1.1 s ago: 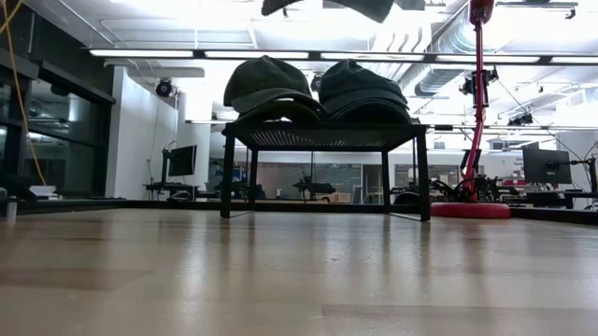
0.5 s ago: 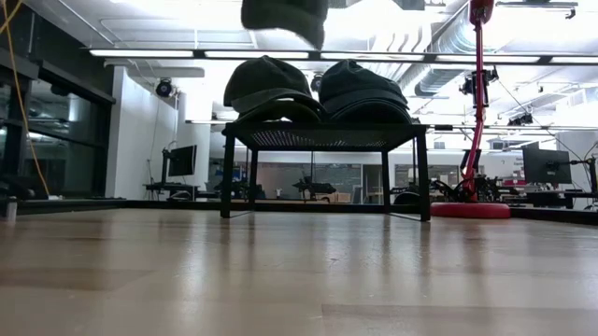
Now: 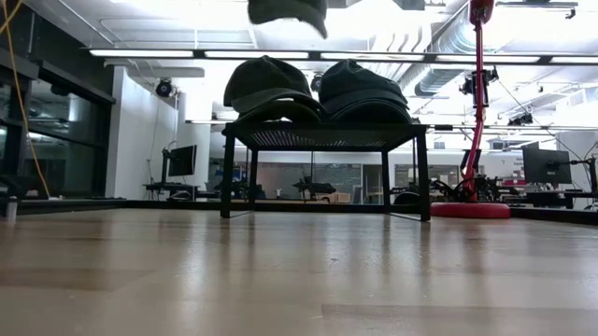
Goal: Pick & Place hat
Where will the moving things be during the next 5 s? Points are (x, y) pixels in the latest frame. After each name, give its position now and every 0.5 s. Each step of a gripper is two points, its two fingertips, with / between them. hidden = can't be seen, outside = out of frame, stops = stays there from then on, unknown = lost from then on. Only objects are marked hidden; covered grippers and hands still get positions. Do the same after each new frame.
dark green baseball cap: (287, 4) hidden (264, 5) (270, 21) (273, 38) (274, 53) (275, 59) (278, 59) (280, 60) (279, 64) (278, 66)
left gripper: outside outside outside outside (280, 4)/(277, 10) (283, 17)/(279, 23) (285, 22)/(281, 27) (289, 10)/(284, 25) (288, 1)/(284, 14) (283, 0)/(281, 4) outside

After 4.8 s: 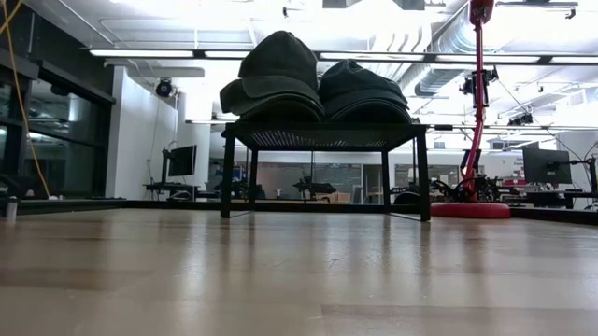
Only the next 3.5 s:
left gripper: outside outside (164, 1)/(167, 30) (168, 45)/(171, 73) (173, 79)/(172, 104) (173, 100)/(170, 123) stops
right gripper: outside outside (400, 0)/(393, 1) (433, 9)/(428, 35) (446, 48)/(439, 71) (444, 87)/(435, 109) (445, 105)/(435, 127) (445, 105)/(435, 127)

